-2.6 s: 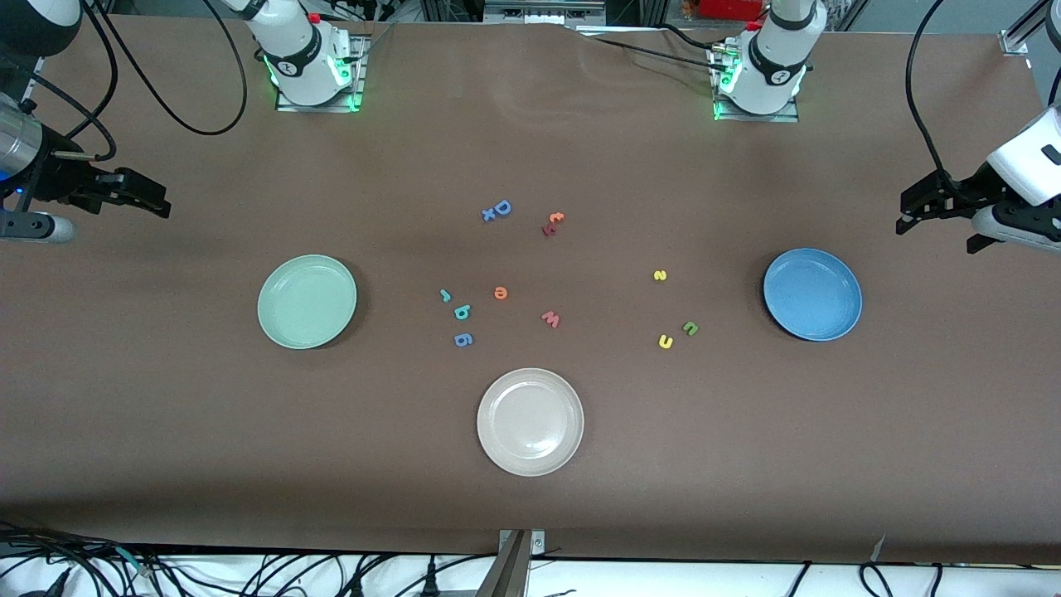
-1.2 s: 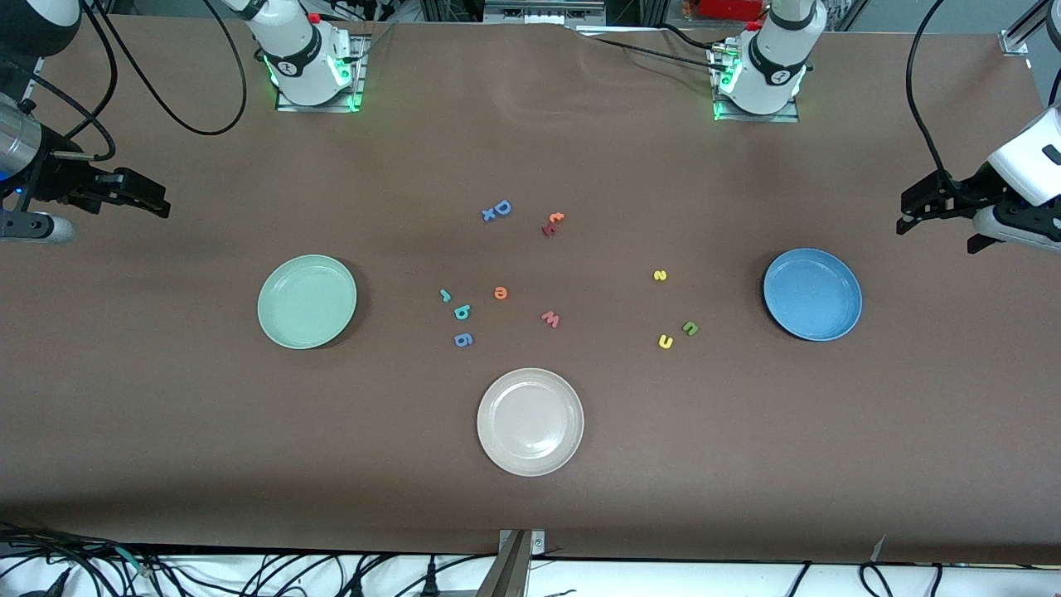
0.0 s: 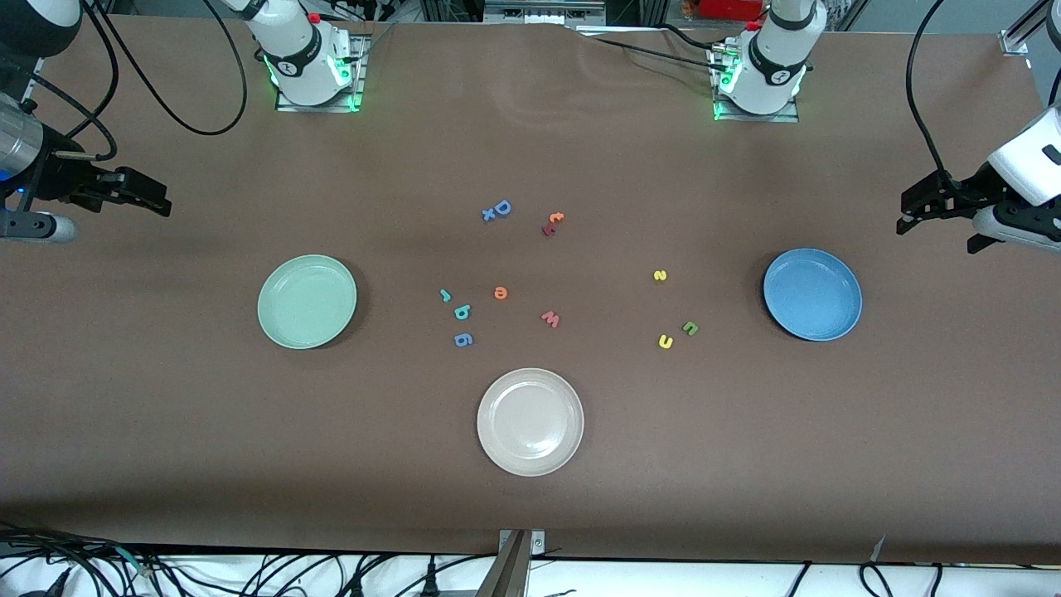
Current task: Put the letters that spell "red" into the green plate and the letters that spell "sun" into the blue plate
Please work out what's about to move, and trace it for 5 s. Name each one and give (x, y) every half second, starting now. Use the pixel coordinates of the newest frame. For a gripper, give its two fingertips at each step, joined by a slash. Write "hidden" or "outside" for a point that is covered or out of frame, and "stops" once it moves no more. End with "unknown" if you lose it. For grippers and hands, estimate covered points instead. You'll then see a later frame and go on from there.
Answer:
robot's left gripper: (902, 227)/(969, 243) (902, 227)/(969, 243) (901, 227)/(968, 243) (899, 226)/(966, 242) (858, 229)/(918, 256) (784, 270)/(830, 297) (732, 280)/(769, 312) (703, 289)/(733, 321) (699, 292)/(729, 318) (694, 295)/(724, 321) (690, 305)/(716, 327)
robot's right gripper: (104, 206)/(167, 210) (184, 222)/(246, 222) (321, 257)/(376, 261) (404, 272)/(452, 273) (450, 291)/(494, 294) (476, 290)/(511, 295) (486, 291)/(512, 296) (494, 294)/(511, 296) (493, 294)/(505, 296) (409, 299)/(422, 302) (324, 297)/(338, 298)

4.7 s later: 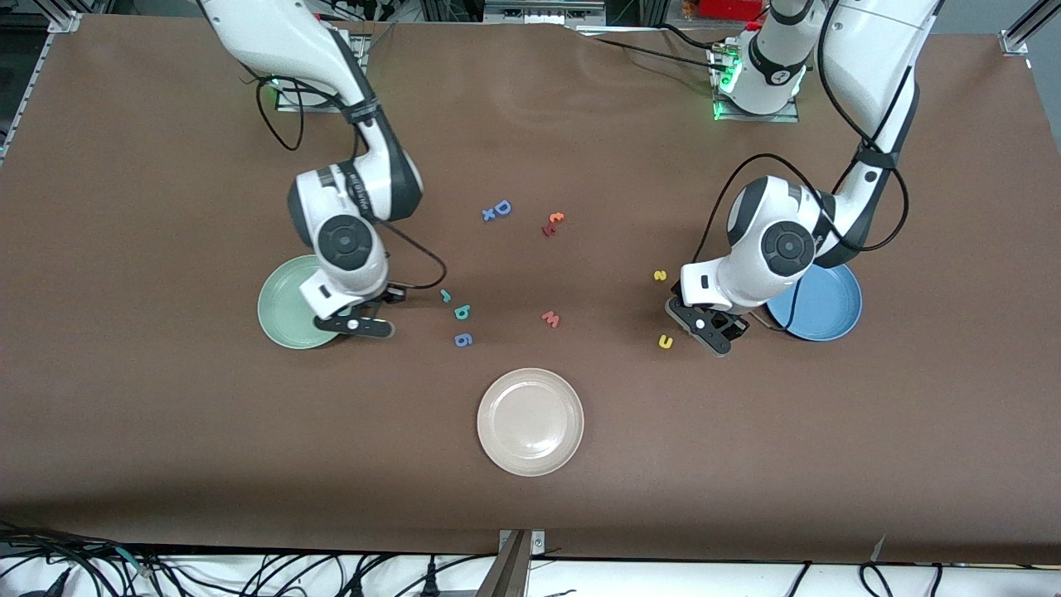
robot's left gripper: (684, 300)/(713, 325) (691, 309)/(716, 329) (686, 312)/(707, 328) (688, 314)/(709, 329) (682, 314)/(702, 329) (697, 324)/(708, 331) (731, 325)/(743, 331) (812, 304)/(825, 308) (815, 289)/(828, 292) (815, 289)/(830, 293) (800, 289)/(837, 299)
robot's right gripper: (361, 299)/(375, 300) (309, 293)/(324, 294) (304, 296)/(340, 297) (390, 277)/(418, 282) (429, 283)/(452, 285) (435, 292)/(455, 291) (439, 295)/(454, 295) (435, 296)/(441, 296) (339, 293)/(346, 293) (278, 287)/(284, 286) (282, 292)/(311, 289)

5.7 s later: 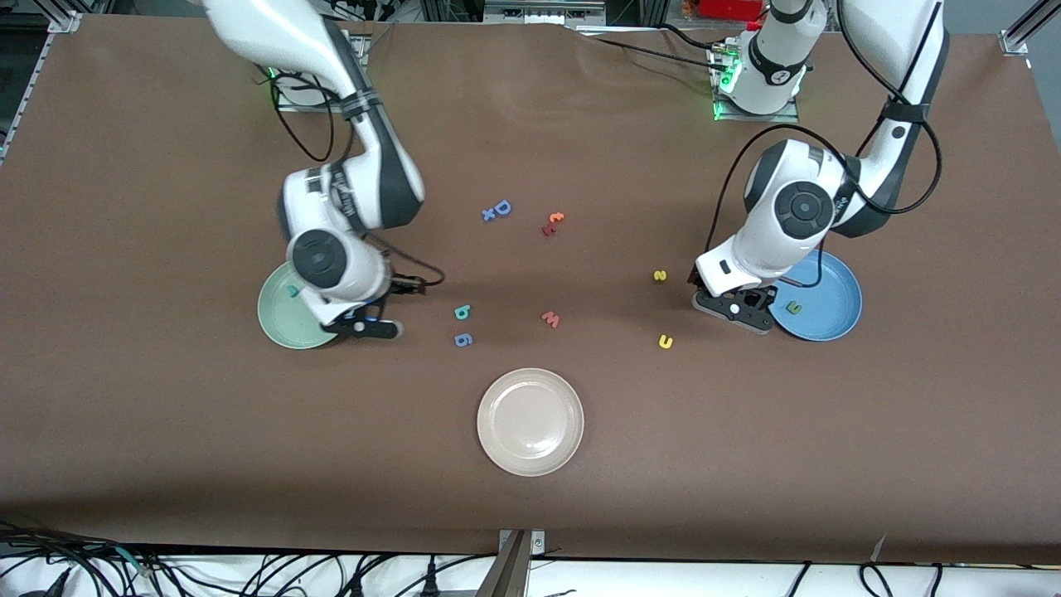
teal letter d: (462, 312) (462, 312) hidden hidden hidden hidden hidden hidden (307, 313) stops
robot's left gripper: (702, 286)/(738, 299) (659, 267)/(694, 281) (675, 264)/(700, 294) (676, 261)/(689, 295) (666, 254)/(677, 287) (660, 255)/(668, 287) (661, 254)/(668, 284) (660, 259)/(666, 283) (663, 270)/(665, 279) (681, 280)/(684, 289) (760, 296)/(767, 305)
robot's right gripper: (368, 284)/(411, 289) (425, 293)/(459, 311) (443, 298)/(468, 318) (454, 302)/(467, 312) (451, 302)/(461, 309) (363, 300)/(375, 305) (295, 294)/(307, 296) (290, 304)/(308, 306) (271, 297)/(319, 302) (256, 285)/(309, 286) (210, 254)/(269, 251)

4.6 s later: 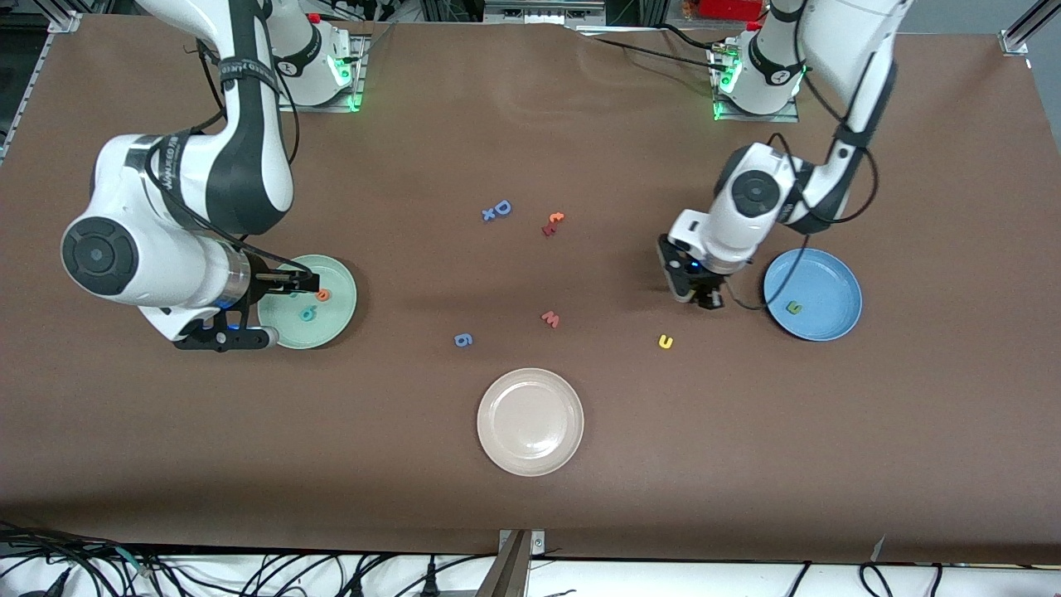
robot's left gripper: (694, 285)/(698, 294) (774, 296)/(781, 305) (815, 288)/(825, 294) (821, 283)/(832, 285) (807, 280)/(835, 285) (753, 290)/(796, 303) (698, 310)/(738, 325) (660, 319)/(695, 334) stops
robot's right gripper: (256, 285)/(310, 286) (205, 247)/(264, 242) (177, 237)/(235, 237) (86, 168)/(151, 172) (86, 194)/(148, 197) (81, 202)/(144, 206) stops

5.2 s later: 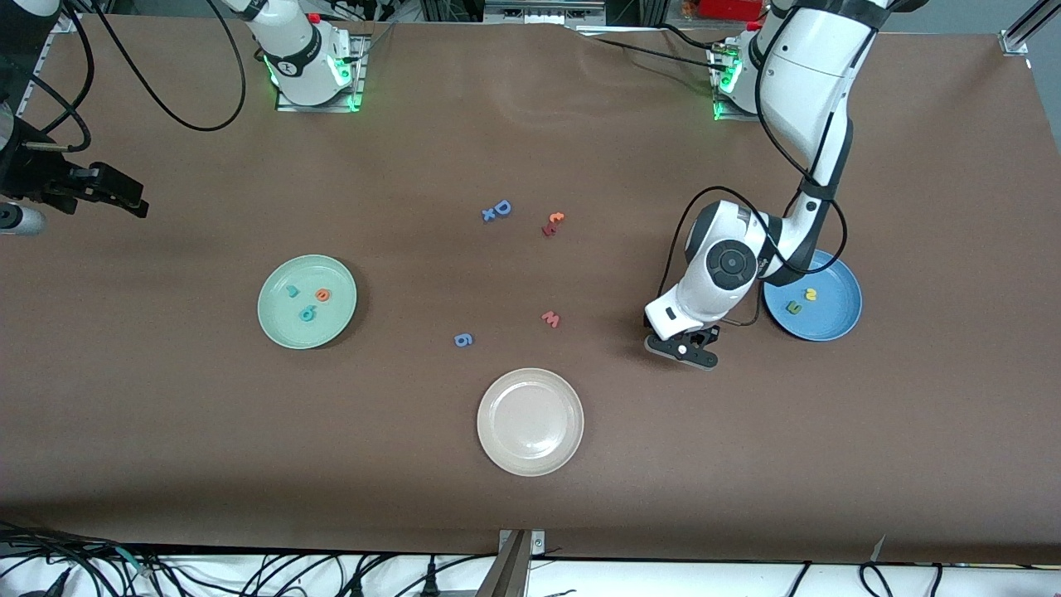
robot's left gripper: (660, 327)/(686, 335) (667, 331)/(684, 336) (670, 333)/(681, 336) (697, 348)/(708, 353) (756, 328)/(767, 334) (800, 282)/(811, 289) (792, 267)/(814, 279) (813, 278)/(861, 298) (870, 277)/(933, 299) (885, 260)/(955, 282) (877, 221)/(942, 226)
robot's right gripper: (78, 208)/(143, 212) (78, 209)/(143, 212) (79, 209)/(144, 213) (77, 209)/(143, 213) (76, 209)/(142, 213) (75, 209)/(141, 213) (75, 209)/(141, 213) (67, 208)/(135, 213) (64, 208)/(132, 213) (67, 207)/(134, 211) (59, 194)/(127, 198)

